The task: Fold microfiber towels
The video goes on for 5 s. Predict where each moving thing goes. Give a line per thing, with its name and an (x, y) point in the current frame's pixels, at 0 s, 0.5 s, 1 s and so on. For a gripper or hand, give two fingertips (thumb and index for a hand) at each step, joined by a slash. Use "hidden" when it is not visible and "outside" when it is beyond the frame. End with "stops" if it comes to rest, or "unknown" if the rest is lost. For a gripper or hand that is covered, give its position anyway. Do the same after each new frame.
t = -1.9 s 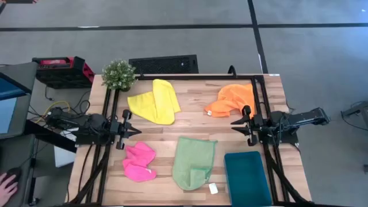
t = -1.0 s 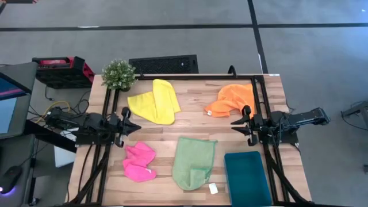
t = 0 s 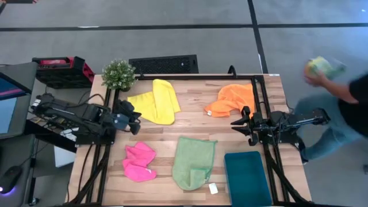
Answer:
yellow microfiber towel: (156, 103) (156, 103) (156, 103) (156, 103) (156, 103) (156, 103) (156, 103) (157, 103) (160, 104) (168, 106) (172, 109)
hand on the right: (317, 70)/(306, 68) (282, 16)/(271, 15) outside outside outside outside outside outside outside outside outside
robot's left gripper: (141, 114)/(141, 114) (140, 115)/(140, 115) (136, 112)/(138, 114) (128, 110)/(133, 111) (131, 110)/(135, 111) (129, 110)/(134, 111) (131, 110)/(136, 111) (130, 110)/(135, 111) (138, 111)/(138, 111) (158, 121)/(158, 121) (163, 131)/(163, 131)

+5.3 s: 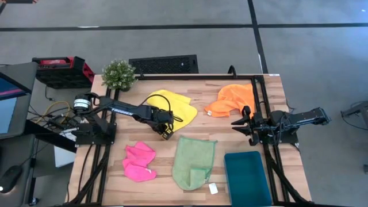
robot's left gripper: (163, 130)/(164, 131) (166, 130)/(167, 132) (159, 129)/(160, 132) (149, 130)/(149, 132) (146, 132)/(147, 135) (149, 134)/(149, 137) (149, 133)/(149, 136) (151, 133)/(151, 133) (163, 132)/(163, 132) (171, 122)/(171, 122) (174, 117)/(174, 117)
robot's right gripper: (232, 128)/(231, 124) (232, 128)/(231, 124) (232, 128)/(231, 124) (232, 128)/(231, 124) (232, 128)/(231, 124) (232, 128)/(231, 124) (232, 128)/(231, 124) (232, 128)/(231, 124) (231, 124)/(231, 119) (233, 116)/(233, 111) (217, 117)/(218, 112)

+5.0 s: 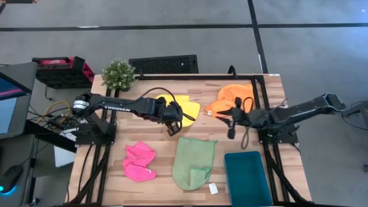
robot's left gripper: (174, 118)/(174, 118) (174, 119)/(174, 119) (174, 119)/(174, 119) (174, 119)/(174, 119) (175, 119)/(175, 119) (177, 119)/(177, 119) (179, 120)/(179, 120) (179, 119)/(179, 119) (178, 115)/(178, 115) (178, 113)/(178, 113) (180, 106)/(180, 106)
robot's right gripper: (215, 118)/(216, 113) (195, 125)/(196, 120) (179, 129)/(180, 125) (178, 125)/(180, 121) (178, 123)/(180, 119) (178, 121)/(181, 117) (179, 120)/(182, 116) (180, 120)/(183, 116) (183, 130)/(185, 126) (185, 136)/(186, 131) (186, 138)/(187, 133)

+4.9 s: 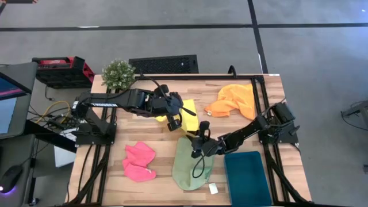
robot's left gripper: (180, 107)/(180, 107) (179, 105)/(179, 105) (179, 105)/(179, 105) (182, 110)/(182, 110) (181, 113)/(181, 113) (179, 111)/(179, 111) (179, 111)/(179, 111) (178, 113)/(178, 113) (178, 113)/(178, 113) (178, 116)/(178, 116) (178, 116)/(178, 116)
robot's right gripper: (186, 136)/(187, 131) (187, 145)/(188, 140) (179, 134)/(180, 130) (179, 124)/(180, 120) (181, 123)/(183, 118) (180, 144)/(181, 139) (175, 136)/(176, 132) (174, 128)/(176, 124) (176, 126)/(178, 122) (176, 123)/(177, 119) (177, 120)/(179, 116)

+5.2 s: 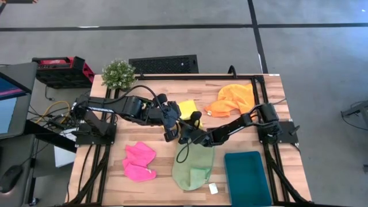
yellow microfiber towel: (182, 116) (182, 116) (182, 116) (181, 116) (180, 115) (180, 107) (181, 98) (179, 80) (179, 83) (180, 97) (181, 113)
robot's left gripper: (178, 118)/(178, 118) (178, 125)/(178, 125) (178, 125)/(178, 125) (175, 125)/(175, 125) (159, 118)/(159, 118) (158, 111)/(158, 111) (152, 82)/(152, 82) (148, 63)/(148, 63) (148, 63)/(148, 63) (158, 93)/(158, 93) (164, 125)/(164, 125)
robot's right gripper: (177, 121)/(179, 117) (176, 121)/(178, 117) (175, 122)/(176, 120) (176, 127)/(176, 127) (191, 122)/(191, 122) (209, 103)/(209, 103) (209, 79)/(209, 79) (209, 70)/(209, 70) (210, 69)/(210, 69) (211, 97)/(211, 97) (214, 121)/(214, 121)

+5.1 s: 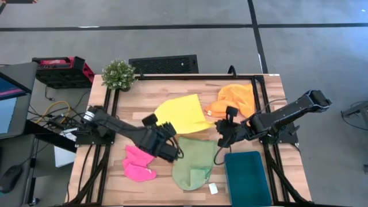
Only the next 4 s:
robot's left gripper: (164, 131)/(164, 131) (162, 151)/(162, 151) (163, 147)/(163, 147) (159, 130)/(159, 130) (159, 119)/(159, 119) (158, 115)/(158, 115) (157, 111)/(159, 113) (157, 116)/(160, 119) (163, 132)/(165, 136)
robot's right gripper: (215, 124)/(215, 124) (217, 140)/(217, 140) (214, 129)/(214, 129) (205, 113)/(205, 113) (203, 103)/(203, 103) (201, 103)/(201, 102) (200, 104)/(202, 100) (200, 109)/(203, 101) (205, 125)/(206, 117)

